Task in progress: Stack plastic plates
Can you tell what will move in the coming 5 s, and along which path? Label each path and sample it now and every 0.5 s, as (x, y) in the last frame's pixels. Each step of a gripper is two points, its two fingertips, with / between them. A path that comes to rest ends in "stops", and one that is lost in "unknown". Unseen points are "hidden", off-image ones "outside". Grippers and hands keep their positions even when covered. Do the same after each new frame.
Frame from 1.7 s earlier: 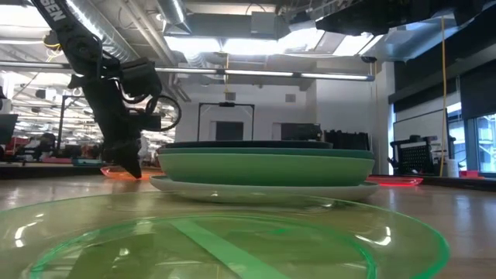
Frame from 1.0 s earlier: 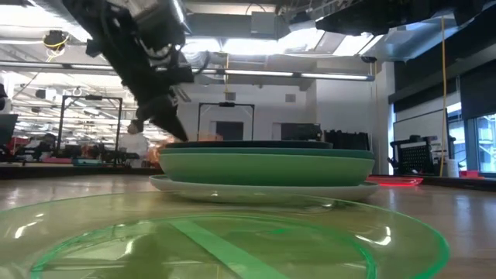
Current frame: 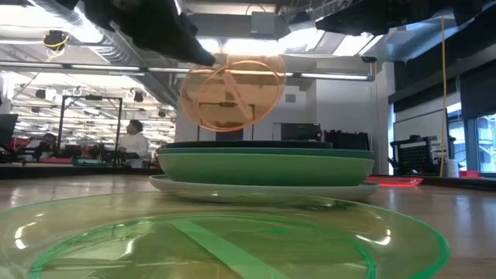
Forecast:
translucent orange plate: (233, 88) (244, 116) (252, 139) hidden hidden hidden hidden hidden hidden hidden hidden
robot's left gripper: (212, 62)/(212, 62) (221, 124)/(221, 124) (225, 141)/(222, 143) (220, 101)/(215, 101) (209, 71)/(203, 70) (197, 54)/(193, 50) (180, 68)/(175, 64) (179, 70)/(174, 66) (179, 70)/(175, 65) (181, 72)/(176, 68) (180, 74)/(176, 70)
robot's right gripper: (323, 24)/(317, 27) (323, 24)/(317, 27) (323, 24)/(317, 27) (323, 24)/(317, 27) (323, 25)/(317, 28) (322, 28)/(317, 31) (336, 86)/(337, 84) (345, 132)/(348, 129) (362, 172)/(368, 168) (362, 182)/(366, 179) (365, 180)/(365, 180)

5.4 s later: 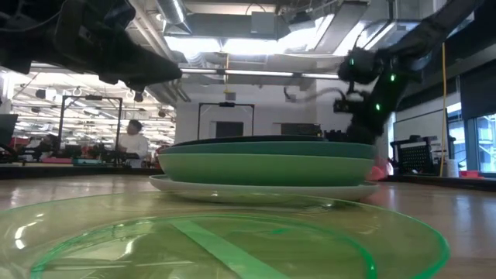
translucent pink plate: (353, 167) (298, 119) (268, 83) (256, 116) (249, 127) (245, 133) hidden hidden hidden hidden hidden
translucent green plate: (211, 245) (211, 245) (211, 245) (211, 245) (211, 245) (211, 245) (211, 245) (209, 245) (194, 245) (167, 246) (155, 246)
robot's left gripper: (180, 72)/(176, 68) (180, 72)/(176, 68) (180, 72)/(176, 68) (181, 70)/(177, 66) (181, 71)/(177, 66) (164, 58)/(157, 49) (134, 85)/(118, 73) (79, 99)/(44, 83) (72, 105)/(36, 90) (77, 105)/(44, 90) (72, 116)/(39, 102)
robot's right gripper: (346, 157)/(346, 157) (302, 105)/(302, 105) (293, 65)/(293, 65) (279, 108)/(279, 108) (284, 108)/(283, 108) (293, 114)/(282, 113) (355, 59)/(333, 76) (401, 193)/(387, 207) (400, 191)/(391, 213) (339, 185)/(343, 207) (331, 210)/(334, 228)

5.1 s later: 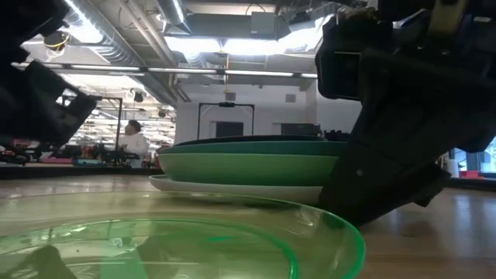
translucent green plate: (153, 246) (169, 250) (177, 237) (215, 247) (223, 250) (230, 235) (238, 197) (248, 77) (235, 46) (238, 105) hidden
dark teal plate: (267, 157) (264, 157) (264, 157) (263, 157) (263, 157) (258, 157) (253, 157) stops
opaque light green plate: (266, 170) (263, 170) (262, 170) (262, 170) (261, 170) (257, 170) (252, 170) stops
robot's left gripper: (55, 127)/(17, 113) outside (4, 232)/outside (6, 232)/outside (11, 229)/outside (12, 229)/outside outside outside stops
robot's right gripper: (327, 209)/(331, 226) (315, 203)/(320, 219) (320, 206)/(325, 223) (327, 196)/(333, 217) (320, 227)/(326, 245) (315, 235)/(315, 237) (306, 175)/(306, 175) (295, 56)/(295, 56) (264, 50)/(264, 50) (264, 95)/(264, 95) (278, 132)/(278, 132)

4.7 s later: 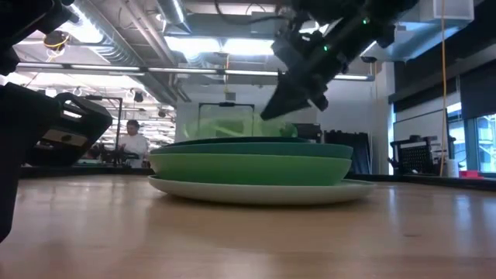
translucent green plate: (239, 128) hidden hidden (244, 142) hidden hidden hidden hidden hidden hidden hidden
black plate: (240, 147) (250, 147) stops
robot's left gripper: outside outside outside outside (109, 38)/(86, 29) (144, 78)/(137, 74) (140, 66)/(139, 65) (133, 83)/(133, 83) (131, 70)/(131, 70) (134, 74)/(134, 74) (134, 77)/(134, 77)
robot's right gripper: (265, 117)/(265, 117) (281, 139)/(281, 139) (287, 150)/(287, 150) (278, 134)/(282, 137) (303, 86)/(305, 89) (331, 86)/(329, 91) (353, 65)/(353, 66) (385, 65)/(385, 65) (389, 87)/(389, 87) (404, 77)/(403, 77) (403, 78)/(403, 78)

